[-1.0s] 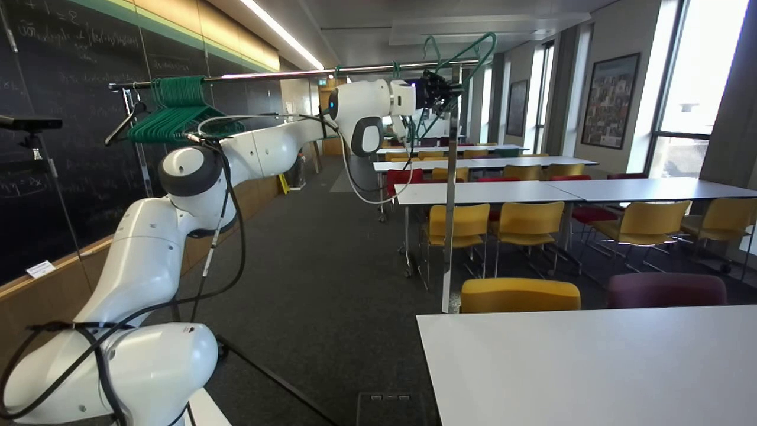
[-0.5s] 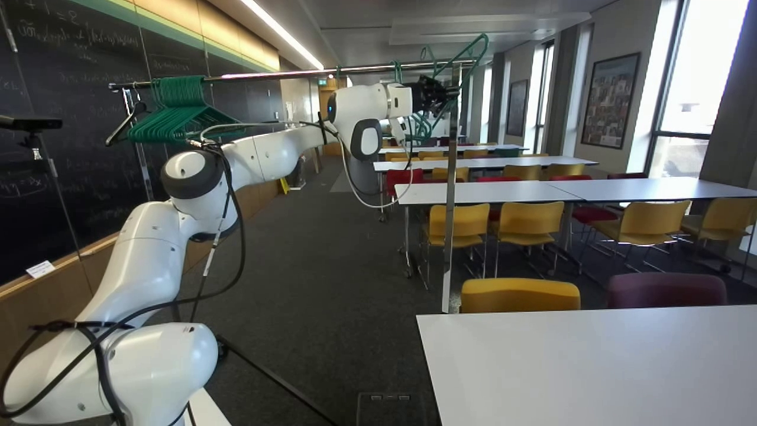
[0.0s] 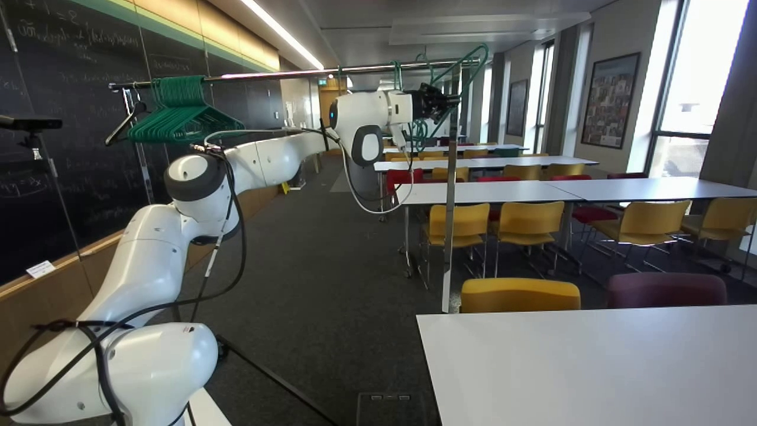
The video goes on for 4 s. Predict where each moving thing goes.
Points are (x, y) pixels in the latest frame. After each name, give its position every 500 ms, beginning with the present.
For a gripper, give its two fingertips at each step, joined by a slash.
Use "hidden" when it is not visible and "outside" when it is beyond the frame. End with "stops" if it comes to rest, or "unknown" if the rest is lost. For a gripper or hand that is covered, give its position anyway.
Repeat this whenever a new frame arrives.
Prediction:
green clothes hanger: (444, 93) (439, 100) (434, 107) (429, 111) (424, 111) (420, 111) stops
gripper: (458, 100)/(457, 97) (462, 108)/(459, 102) (454, 127)/(447, 105) (438, 141)/(435, 112) (427, 196)/(433, 167) (421, 270)/(432, 241) (386, 263)/(394, 235) (339, 263)/(345, 235) (341, 277)/(342, 250)

